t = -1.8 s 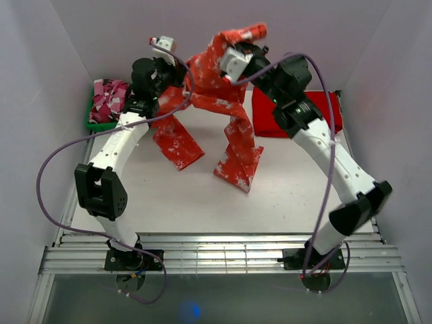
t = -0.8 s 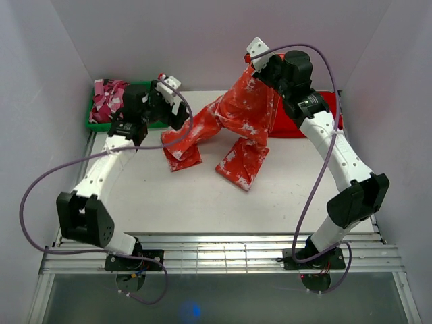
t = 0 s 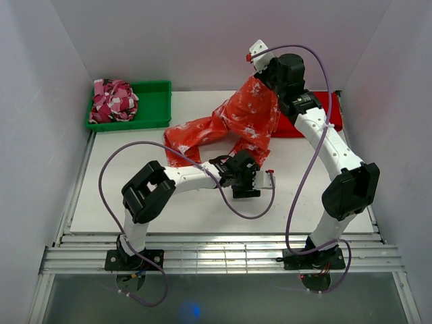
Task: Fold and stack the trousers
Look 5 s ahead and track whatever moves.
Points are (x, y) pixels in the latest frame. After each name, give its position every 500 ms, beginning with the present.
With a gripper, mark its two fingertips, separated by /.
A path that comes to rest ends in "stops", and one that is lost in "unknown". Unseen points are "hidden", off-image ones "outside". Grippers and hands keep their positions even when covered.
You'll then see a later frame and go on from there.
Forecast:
red and white tie-dye trousers: (234, 124) (236, 125) (229, 132) (223, 153) (221, 160) (221, 164) (227, 170) (230, 173) (228, 173) (223, 172) (217, 171)
robot's left gripper: (246, 179)/(246, 195) (233, 159)/(233, 159) (150, 152)/(150, 152) (133, 148)/(145, 144) (140, 197)/(147, 206) (137, 201)/(137, 201) (103, 181)/(103, 181) (100, 176)/(100, 177) (173, 119)/(180, 126) (191, 130)/(199, 132) (191, 138)/(191, 138)
robot's right gripper: (268, 67)/(269, 67) (278, 67)/(278, 67) (290, 77)/(291, 76) (295, 118)/(295, 117) (294, 123)/(295, 122) (296, 150)/(296, 149) (298, 182)/(305, 158) (311, 165)/(327, 146) (299, 159)/(315, 154) (287, 161)/(293, 159) (301, 148)/(302, 147)

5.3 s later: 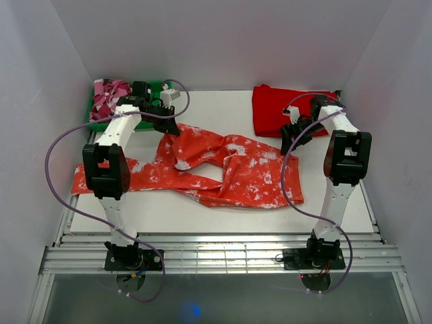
red and white tie-dye trousers: (215, 169) (214, 169) (215, 166) (208, 176) (202, 185) (200, 186) (202, 186) (213, 180) (236, 179) stops
robot's left gripper: (179, 134)/(179, 134) (178, 131)/(178, 131) (174, 132)/(174, 132) (151, 172)/(151, 172) (144, 179)/(144, 179) (141, 177)/(141, 177) (141, 174)/(141, 174) (153, 150)/(153, 150) (164, 127)/(174, 128) (148, 159)/(158, 159) (154, 158)/(154, 158)
robot's right gripper: (281, 154)/(292, 148) (277, 161)/(284, 156) (288, 151)/(288, 150) (282, 202)/(281, 188) (272, 182)/(276, 160) (260, 169)/(271, 161) (253, 172)/(258, 166) (291, 142)/(292, 142) (327, 157)/(329, 156) (319, 152)/(338, 139) (300, 203)/(311, 189)

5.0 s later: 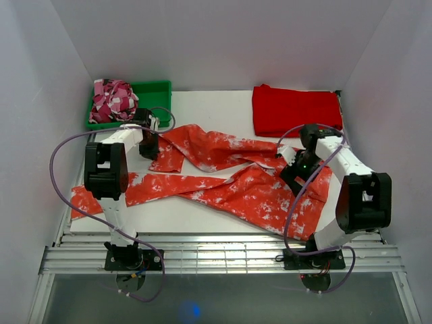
red and white tie-dye trousers: (234, 180) (234, 181) (234, 182) (234, 185) (233, 184) (233, 182) (232, 180) (233, 177) (234, 173) stops
robot's left gripper: (154, 159)/(155, 159) (112, 140)/(112, 140) (105, 150)/(105, 150) (95, 152)/(104, 160) (108, 159)/(113, 159) (103, 150)/(109, 150) (93, 152)/(105, 157) (116, 219)/(121, 225) (116, 198)/(122, 200) (105, 180)/(113, 187) (112, 196)/(118, 205)
robot's right gripper: (297, 197)/(308, 182) (315, 205)/(326, 191) (334, 197)/(345, 183) (337, 190)/(348, 175) (332, 186)/(345, 172) (332, 196)/(343, 183) (332, 176)/(345, 162) (323, 203)/(332, 190) (323, 199)/(333, 186) (323, 188)/(334, 175) (325, 196)/(335, 182)

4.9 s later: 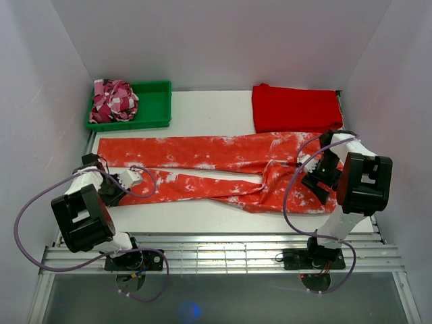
red and white tie-dye trousers: (235, 170) (240, 169) (233, 170) (229, 180) (229, 180) (229, 180) (230, 184) (232, 187) (230, 190) stops
robot's left gripper: (113, 200)/(116, 205) (108, 178)/(108, 178) (102, 159)/(102, 159) (104, 186)/(104, 186) (97, 183)/(102, 182) (106, 182)/(114, 183) (112, 207)/(117, 208) (112, 145)/(123, 149) (139, 153)/(147, 154) (135, 166)/(143, 168) (117, 123)/(130, 131)
robot's right gripper: (324, 204)/(334, 191) (325, 202)/(336, 188) (331, 199)/(342, 185) (338, 200)/(350, 185) (340, 200)/(351, 183) (326, 186)/(336, 173) (322, 207)/(326, 200) (317, 157)/(322, 151) (313, 169)/(316, 166) (317, 176)/(320, 171) (323, 142)/(331, 128)

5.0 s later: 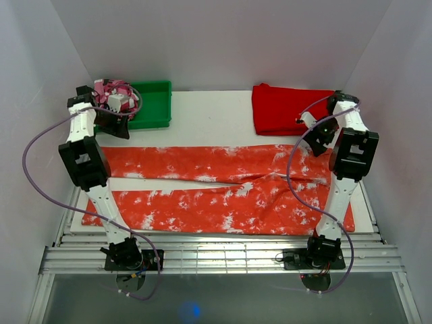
red and white tie-dye trousers: (229, 191) (229, 191) (230, 190) (231, 181) (234, 191) (234, 201) (232, 194) (229, 182) stops
robot's left gripper: (117, 133)/(129, 138) (114, 138)/(123, 146) (118, 146)/(120, 149) (116, 147)/(116, 147) (99, 171)/(99, 171) (110, 210)/(110, 210) (107, 172)/(107, 172) (101, 156)/(101, 156) (92, 175)/(103, 182) (88, 171)/(101, 173) (104, 175)/(108, 176)
robot's right gripper: (316, 156)/(321, 146) (318, 158)/(319, 157) (320, 156)/(320, 156) (325, 136)/(326, 136) (341, 180)/(341, 179) (335, 216)/(335, 216) (322, 198)/(322, 198) (327, 178)/(327, 178) (329, 196)/(329, 195) (336, 198)/(338, 189) (337, 186)/(341, 169)

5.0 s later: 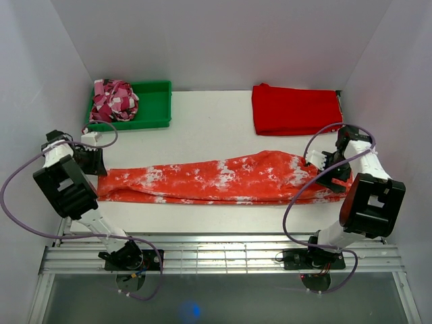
robot's left gripper: (99, 173)/(107, 174) (106, 174)/(106, 174) (96, 170)/(104, 170) (97, 162)/(109, 164) (122, 169)/(133, 174) (125, 168)/(136, 174) (123, 171)/(139, 177) (97, 179)/(113, 171) (95, 183)/(108, 174) (97, 192)/(110, 186) (95, 191)/(109, 182)
robot's right gripper: (336, 192)/(340, 174) (334, 186)/(339, 172) (334, 195)/(338, 181) (332, 173)/(341, 160) (334, 172)/(351, 170) (332, 181)/(351, 182) (331, 180)/(343, 181) (334, 180)/(338, 180) (272, 152)/(276, 145) (229, 190)/(229, 184) (230, 201)/(229, 193)

